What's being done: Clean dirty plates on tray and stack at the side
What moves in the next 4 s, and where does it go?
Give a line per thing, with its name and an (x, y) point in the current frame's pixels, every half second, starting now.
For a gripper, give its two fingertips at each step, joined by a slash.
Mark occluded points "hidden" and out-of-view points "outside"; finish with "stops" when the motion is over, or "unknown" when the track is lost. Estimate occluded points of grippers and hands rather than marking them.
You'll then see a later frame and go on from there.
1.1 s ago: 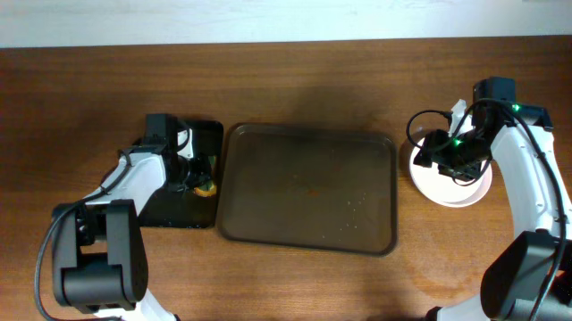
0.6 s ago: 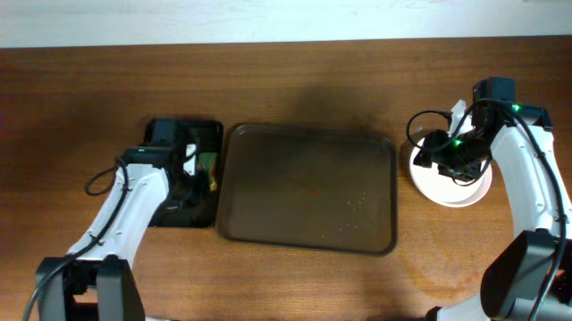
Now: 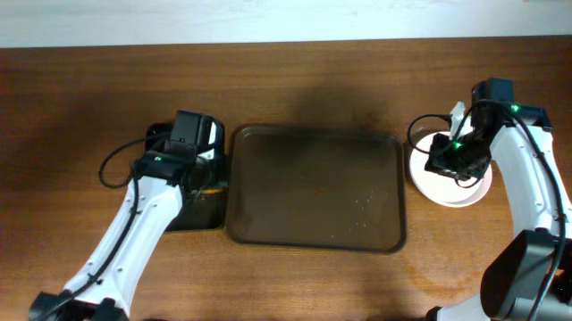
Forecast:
large brown tray: (316, 188) (314, 187) (301, 185) stops
small black tray: (184, 176) (182, 176) (173, 176) stops
green and yellow sponge: (212, 174) hidden (200, 174) stops
robot's left gripper: (210, 172)/(220, 172) (208, 183)/(216, 183) (196, 167)/(229, 166) (154, 211)/(204, 208) (155, 211)/(204, 208) (155, 212)/(204, 208) (155, 212)/(204, 208) (140, 202)/(187, 197) (147, 208)/(193, 203)
robot's right gripper: (425, 168)/(437, 172) (405, 188)/(406, 188) (394, 166)/(438, 167) (421, 213)/(474, 212) (416, 201)/(469, 198) (400, 201)/(446, 197) (394, 203)/(441, 195) stops

